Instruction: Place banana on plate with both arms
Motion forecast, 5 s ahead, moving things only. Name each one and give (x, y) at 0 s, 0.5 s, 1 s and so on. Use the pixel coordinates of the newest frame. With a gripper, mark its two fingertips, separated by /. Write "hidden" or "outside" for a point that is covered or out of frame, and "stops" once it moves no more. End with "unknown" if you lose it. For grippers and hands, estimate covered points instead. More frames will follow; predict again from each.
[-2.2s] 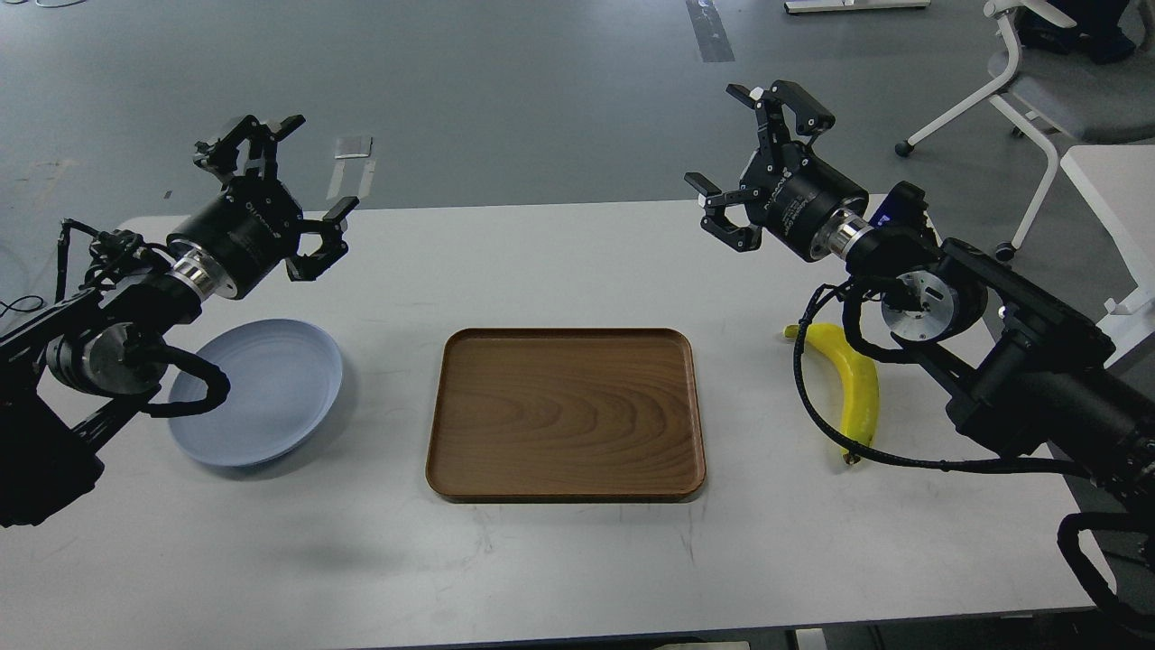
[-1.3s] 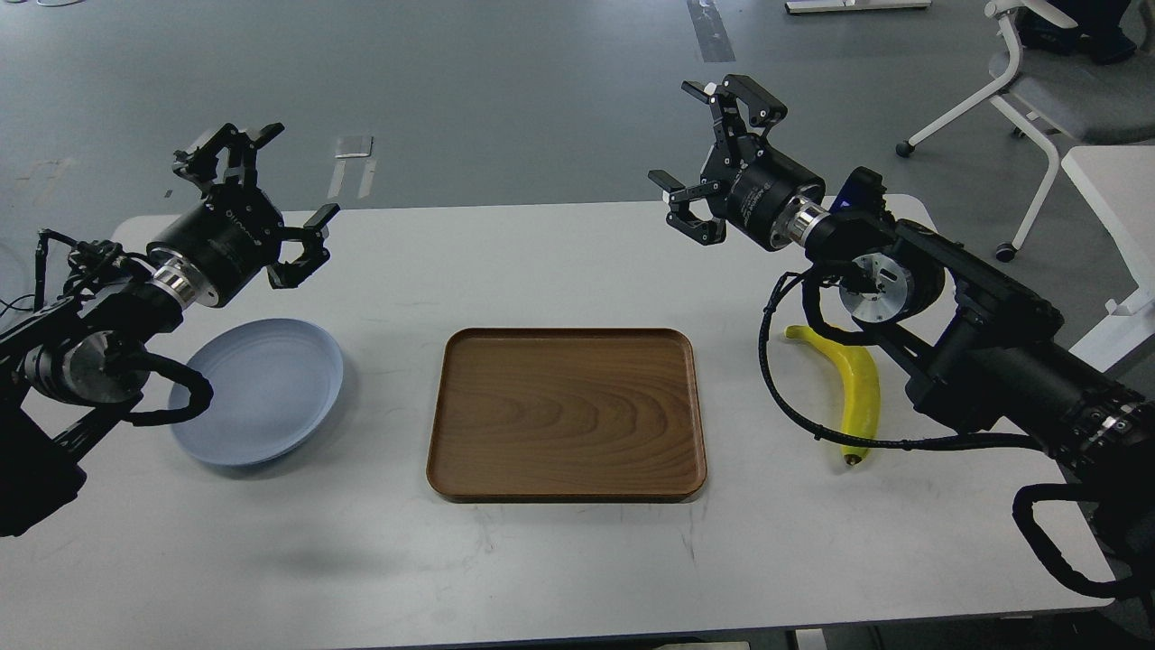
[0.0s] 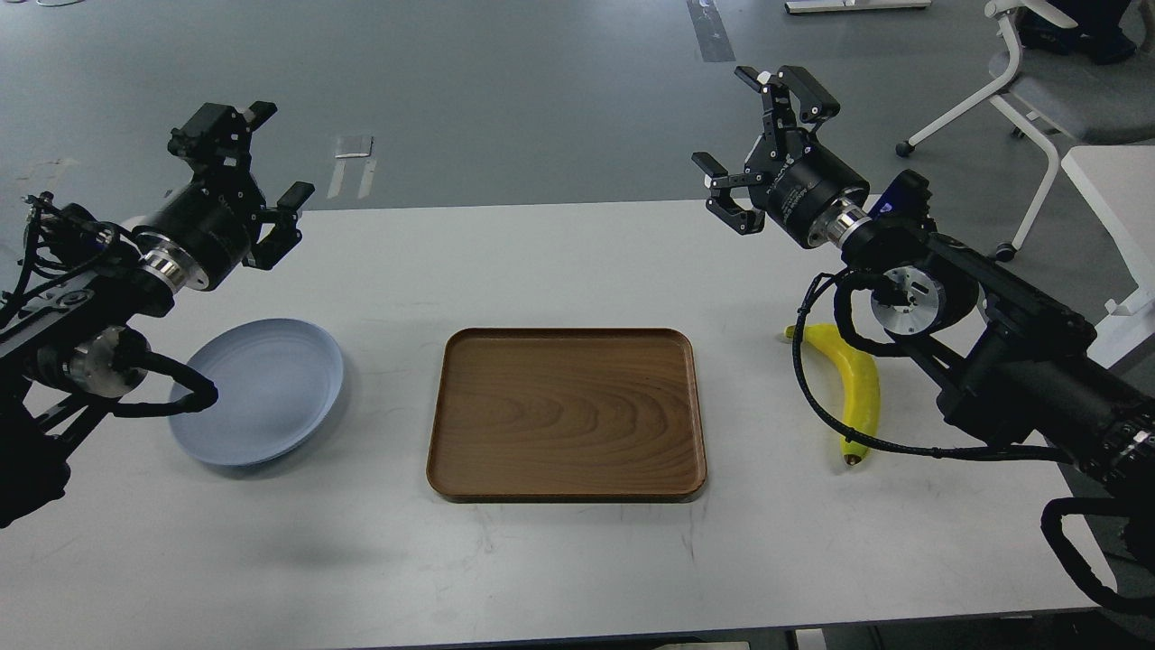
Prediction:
light blue plate: (256, 392) (256, 392) (256, 392) (256, 392) (256, 392) (253, 393) (277, 372) (328, 331) (443, 360) (529, 409) (536, 412)
robot's left gripper: (264, 105)/(302, 178) (287, 129)/(253, 160) (228, 301)/(167, 295) (197, 373)/(142, 374) (191, 385)/(138, 389) (174, 391)/(172, 391) (177, 380)/(177, 380) (249, 302)/(249, 302) (444, 337)/(444, 337) (482, 356)/(482, 356) (502, 366)/(471, 347)
robot's right gripper: (745, 75)/(702, 153) (755, 74)/(711, 152) (757, 76)/(714, 154) (754, 79)/(712, 156) (755, 77)/(713, 155) (754, 81)/(715, 158) (755, 77)/(717, 154) (797, 23)/(755, 105) (817, 30)/(775, 112) (819, 41)/(778, 121) (819, 43)/(778, 123)

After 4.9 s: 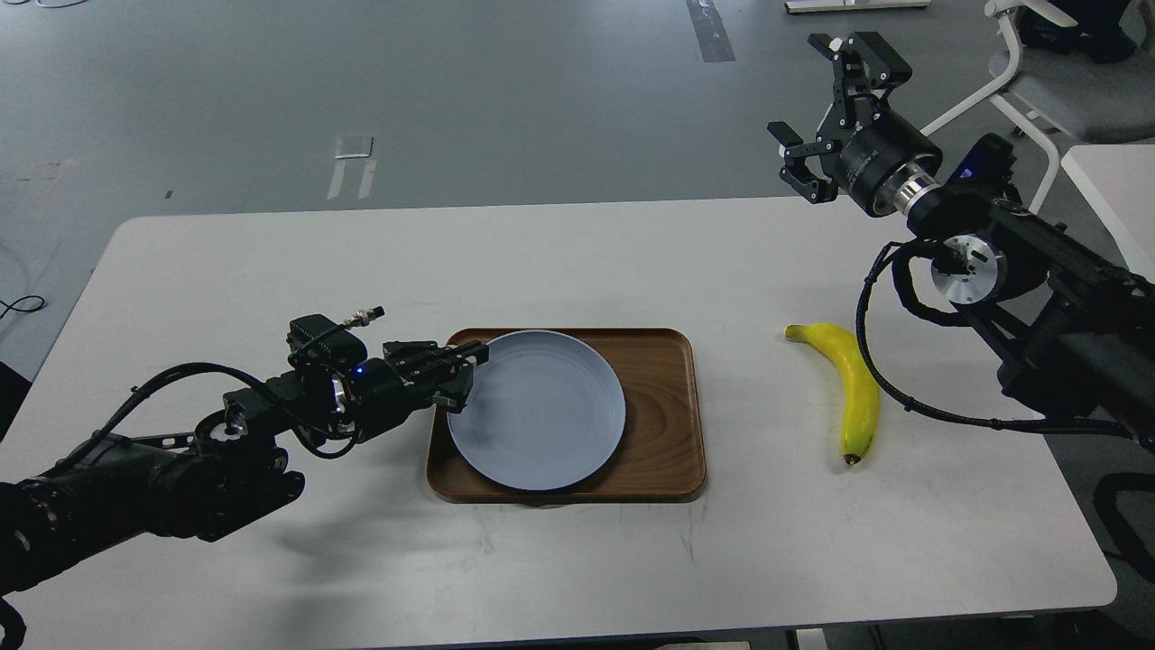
yellow banana: (850, 381) (850, 381) (850, 381) (850, 381) (850, 381) (850, 381) (830, 373) (689, 293) (592, 342) (533, 379) (538, 395)
robot's left gripper: (498, 364)/(474, 350) (520, 327)/(472, 314) (418, 83)/(417, 147) (374, 115)/(390, 186) (363, 132)/(378, 201) (361, 150)/(375, 218) (351, 161)/(365, 228) (331, 162)/(345, 229) (297, 171)/(313, 238) (284, 176)/(300, 243) (293, 176)/(309, 244)
robot's right gripper: (819, 42)/(778, 123) (826, 59)/(797, 138) (841, 206)/(891, 218) (906, 209)/(954, 232) (839, 322)/(896, 335) (842, 368)/(876, 374) (846, 378)/(846, 378) (682, 302)/(682, 302) (569, 356)/(569, 356) (527, 402)/(580, 362) (549, 205)/(608, 222)

